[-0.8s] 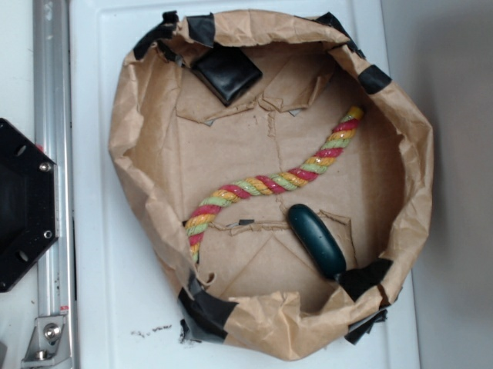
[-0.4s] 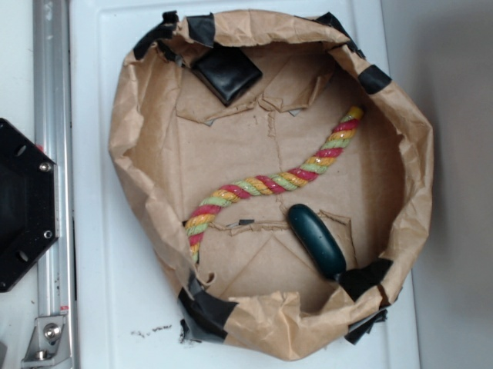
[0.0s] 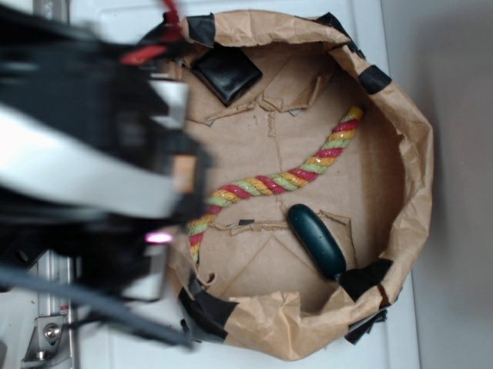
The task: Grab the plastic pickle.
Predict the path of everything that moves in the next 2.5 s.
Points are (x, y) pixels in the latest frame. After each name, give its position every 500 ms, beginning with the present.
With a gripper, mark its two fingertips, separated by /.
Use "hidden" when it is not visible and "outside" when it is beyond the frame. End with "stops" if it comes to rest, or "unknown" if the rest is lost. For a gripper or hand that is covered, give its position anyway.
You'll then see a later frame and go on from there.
dark green plastic pickle: (317, 241) (317, 241) (317, 241) hidden hidden (313, 143)
black robot gripper: (171, 106)/(148, 278) (294, 146)/(271, 274) (317, 168)/(277, 258) (337, 201)/(289, 260) (320, 217)/(293, 240) (327, 142)/(294, 172)

